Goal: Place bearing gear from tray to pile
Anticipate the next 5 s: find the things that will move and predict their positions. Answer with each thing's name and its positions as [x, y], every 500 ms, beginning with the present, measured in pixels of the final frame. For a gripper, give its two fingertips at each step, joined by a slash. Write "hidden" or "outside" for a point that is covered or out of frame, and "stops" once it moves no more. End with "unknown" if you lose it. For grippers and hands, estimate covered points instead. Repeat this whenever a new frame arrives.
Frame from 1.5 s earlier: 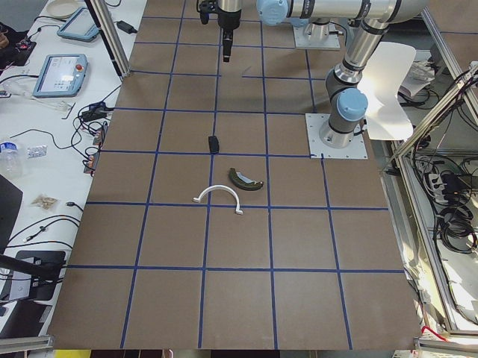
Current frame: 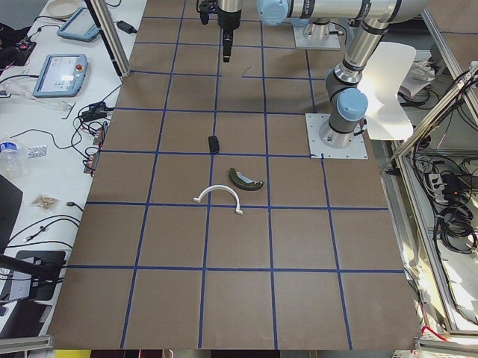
small black bearing gear: hidden hidden hidden hidden hidden [232, 69] [234, 74] [238, 82] stops
robot's right gripper: outside outside outside [224, 1]/outside [225, 30]/[226, 28] [229, 60]/[231, 58] [234, 78]/[236, 75] [238, 85]/[239, 82] [237, 87]/[238, 84] [234, 86]/[237, 79] [228, 67]/[231, 60]

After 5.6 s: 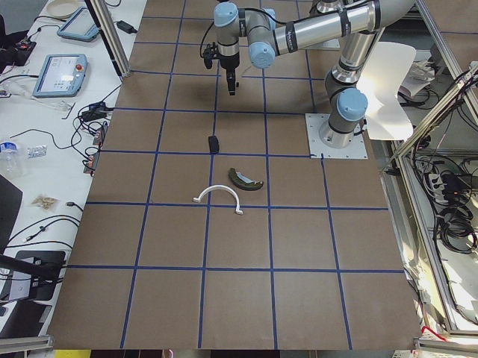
small black bearing gear: [238, 85] [238, 85] [238, 85] [238, 85] [238, 85] hidden hidden hidden hidden hidden [211, 132]
robot's left gripper: [233, 95]/[232, 81] [241, 105]/[239, 90] [234, 96]/[234, 83] [236, 91]/[239, 78] [235, 92]/[237, 80] [234, 93]/[235, 82] [237, 90]/[238, 86] [237, 89]/[237, 85] [223, 85]/[224, 81] [209, 104]/[210, 101] [217, 135]/[218, 131]
robot's right gripper: [224, 28]/[226, 22] [224, 7]/[224, 1] outside outside outside outside outside outside outside outside outside

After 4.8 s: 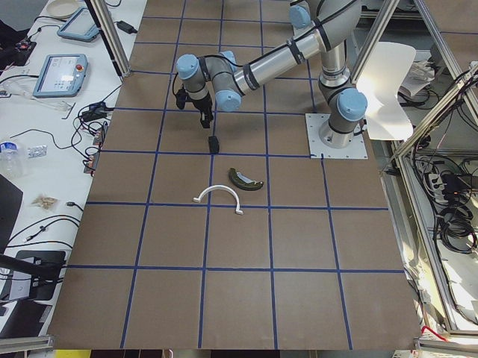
small black bearing gear: [207, 125] [215, 140] [224, 154] [231, 152] [235, 151] stops
small black bearing gear: hidden hidden hidden hidden [225, 42] [229, 69] [233, 84] [234, 89] stops
robot's left gripper: [210, 123]/[211, 118] [225, 147]/[226, 143] [227, 152]/[228, 147] [225, 155]/[227, 140] [218, 133]/[219, 117] [213, 86]/[215, 71] [219, 57]/[221, 41] [228, 56]/[230, 40] [229, 59]/[231, 44] [229, 69]/[231, 55] [231, 80]/[232, 68]
robot's right gripper: outside outside outside [224, 15]/[225, 13] [225, 47]/[227, 44] [228, 74]/[230, 72] [234, 87]/[235, 84] [231, 85]/[236, 76] [227, 57]/[232, 48] [223, 26]/[226, 17] [229, 4]/outside

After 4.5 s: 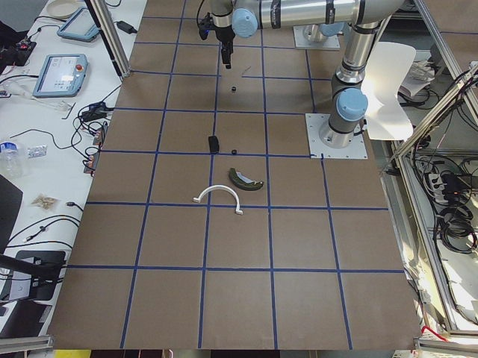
small black bearing gear: [234, 89] [234, 89] [234, 89] hidden hidden hidden [227, 90] [224, 109] [225, 127] [229, 146] [230, 152]
robot's left gripper: [229, 69]/[231, 55] [231, 81]/[232, 68] [234, 90]/[234, 78] [235, 94]/[235, 83] [234, 95]/[234, 85] [232, 92]/[232, 89] [225, 88]/[225, 85] [221, 104]/[222, 101] [226, 142]/[227, 138] [231, 154]/[231, 150] [230, 155]/[231, 151]
robot's right gripper: [223, 25]/[226, 16] [230, 4]/outside outside outside outside outside outside outside outside stops

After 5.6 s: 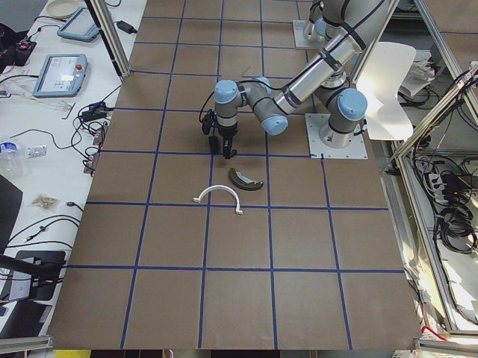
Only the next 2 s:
robot's left gripper: [228, 159]/[230, 144] [220, 133]/[222, 117] [217, 80]/[218, 65] [231, 51]/[232, 37] [233, 47]/[234, 33]

